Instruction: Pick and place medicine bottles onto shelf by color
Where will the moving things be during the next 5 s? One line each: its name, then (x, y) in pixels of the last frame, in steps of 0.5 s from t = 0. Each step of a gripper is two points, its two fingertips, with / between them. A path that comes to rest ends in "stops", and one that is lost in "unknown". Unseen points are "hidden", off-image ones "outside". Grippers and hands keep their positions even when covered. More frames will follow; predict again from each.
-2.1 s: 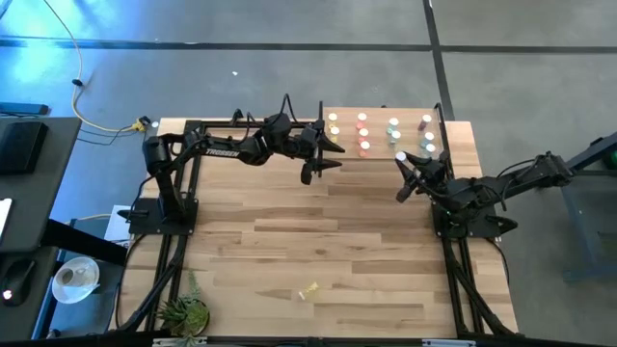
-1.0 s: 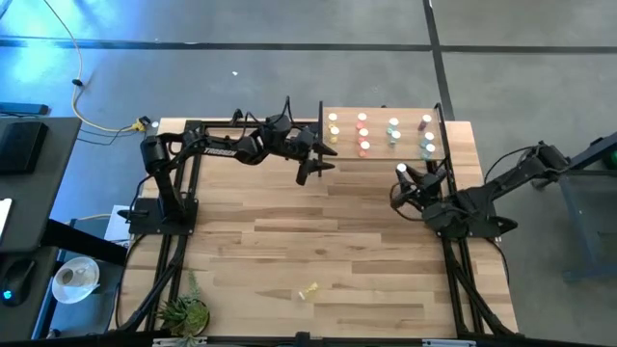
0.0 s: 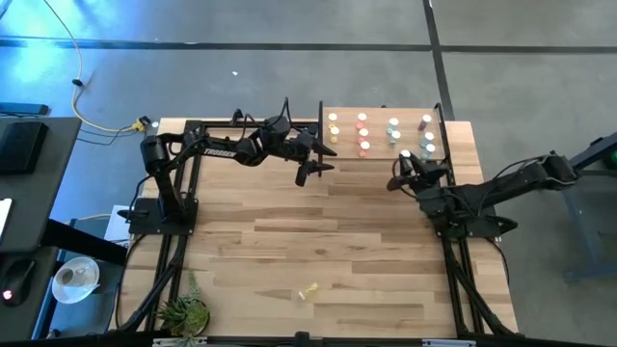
green bottle with white cap: (403, 158) (389, 153) (387, 152) (394, 147) (397, 145) (392, 146) (396, 146) stops
robot's right gripper: (401, 154)/(407, 153) (386, 150)/(392, 147) (383, 146)/(389, 142) (390, 147)/(396, 144) (390, 147)/(395, 142) (388, 145)/(393, 141) (399, 138)/(405, 134) (395, 155)/(399, 151) (396, 151)/(401, 147) (395, 149)/(400, 145) (394, 146)/(400, 143)

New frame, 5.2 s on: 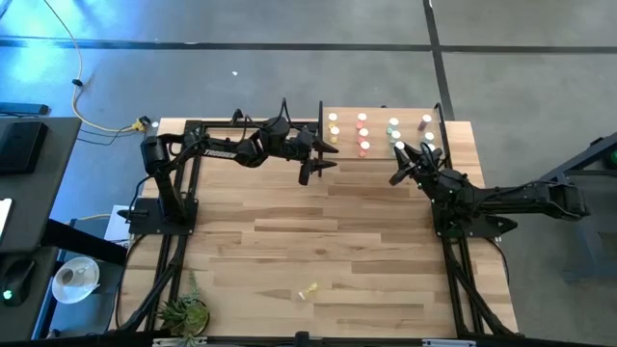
robot's left gripper: (338, 153)/(337, 164) (338, 153)/(337, 164) (338, 153)/(337, 164) (338, 153)/(337, 164) (338, 153)/(337, 164) (338, 153)/(337, 164) (338, 152)/(337, 163) (336, 157)/(335, 168) (327, 186)/(325, 199) (310, 213)/(308, 227) (291, 236)/(291, 250)
robot's right gripper: (394, 147)/(399, 144) (394, 147)/(400, 144) (394, 147)/(400, 143) (394, 147)/(400, 144) (392, 148)/(401, 143) (392, 147)/(402, 142) (395, 146)/(404, 140) (387, 160)/(395, 151) (376, 180)/(381, 169) (363, 206)/(366, 192) (343, 247)/(342, 233)

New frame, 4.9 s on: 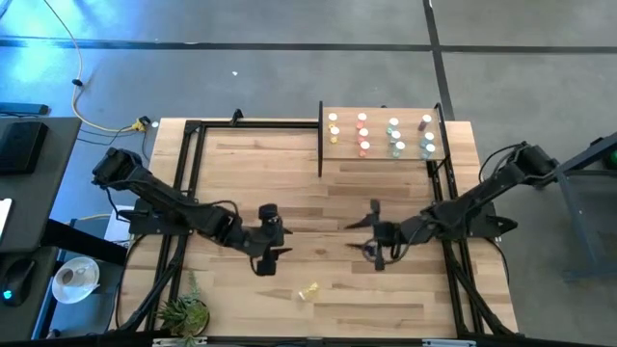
yellow bottle with white cap: (308, 291) (308, 291) (308, 291) (308, 291) (308, 291) (308, 291) (308, 291) (308, 291) (308, 291) (308, 290) (306, 278)
robot's left gripper: (293, 233)/(292, 247) (278, 245)/(280, 258) (276, 251)/(277, 264) (277, 249)/(279, 263) (282, 241)/(284, 254) (287, 222)/(288, 234) (285, 217)/(286, 233) (285, 217)/(287, 233) (284, 219)/(286, 234) (284, 220)/(286, 235) (287, 213)/(288, 229)
robot's right gripper: (346, 241)/(345, 227) (325, 282)/(319, 269) (316, 303)/(308, 291) (311, 296)/(305, 284) (315, 291)/(309, 281) (313, 283)/(310, 278) (312, 283)/(307, 273) (312, 287)/(305, 278) (310, 290)/(303, 281) (310, 289)/(305, 283) (309, 282)/(305, 277)

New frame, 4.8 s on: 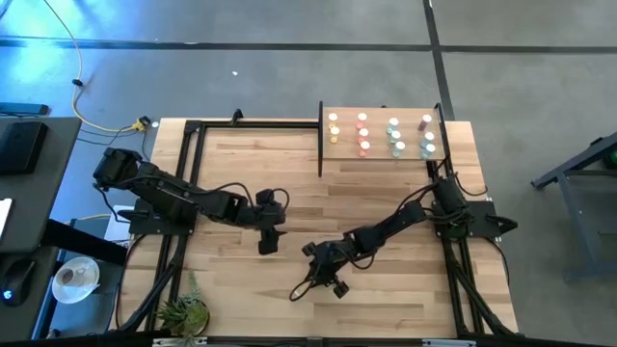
yellow bottle with white cap: (308, 289) (303, 260) (305, 209) (313, 186) (313, 188) (313, 188) (313, 188) (312, 181) (311, 166) (308, 130) (311, 112)
robot's left gripper: (285, 217)/(286, 233) (292, 202)/(290, 219) (298, 190)/(296, 208) (307, 176)/(308, 195) (309, 177)/(309, 196) (310, 181)/(310, 194) (310, 183)/(310, 193) (309, 181)/(309, 190) (307, 163)/(307, 172) (299, 118)/(301, 127) (305, 102)/(308, 110)
robot's right gripper: (310, 288)/(307, 284) (309, 263)/(307, 258) (312, 214)/(312, 208) (320, 190)/(320, 183) (320, 191)/(320, 185) (320, 192)/(319, 185) (320, 192)/(319, 185) (320, 193)/(320, 180) (331, 173)/(333, 160) (347, 156)/(351, 145) (349, 156)/(354, 145)

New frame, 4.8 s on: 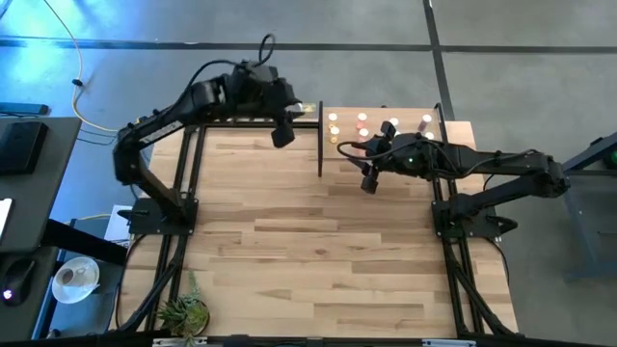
yellow bottle with white cap: (306, 108) (319, 119) (326, 131) hidden hidden hidden hidden hidden hidden hidden hidden
robot's left gripper: (301, 105)/(303, 114) (315, 112)/(318, 120) (326, 137)/(326, 145) (331, 148)/(329, 156) (329, 146)/(328, 153) (332, 146)/(330, 154) (332, 146)/(330, 154) (329, 149)/(327, 157) (336, 164)/(333, 173) (342, 172)/(338, 181) (346, 173)/(342, 182)
robot's right gripper: (348, 158)/(352, 146) (353, 154)/(359, 143) (356, 157)/(362, 147) (360, 156)/(365, 146) (360, 156)/(366, 146) (360, 157)/(366, 147) (360, 157)/(366, 147) (357, 168)/(359, 157) (351, 181)/(350, 168) stops

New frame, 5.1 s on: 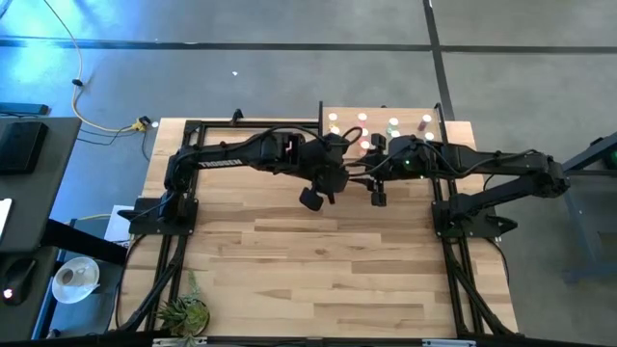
yellow bottle with white cap: hidden hidden hidden hidden (345, 168) (357, 166) (371, 165) (365, 172) (360, 173) (354, 169) (348, 164)
robot's left gripper: (345, 173)/(341, 182) (350, 172)/(347, 180) (350, 171)/(346, 179) (350, 163)/(344, 177) (338, 164)/(333, 180) (335, 167)/(330, 182) (324, 166)/(321, 181) (302, 166)/(301, 180) (296, 170)/(296, 184) stops
robot's right gripper: (349, 179)/(349, 167) (349, 182)/(348, 170) (348, 179)/(348, 173) (349, 178)/(348, 172) (349, 176)/(349, 170) (357, 170)/(358, 164) (373, 167)/(374, 161) (366, 176)/(367, 171) (357, 177)/(359, 172) (350, 172)/(353, 167) (341, 167)/(345, 163)

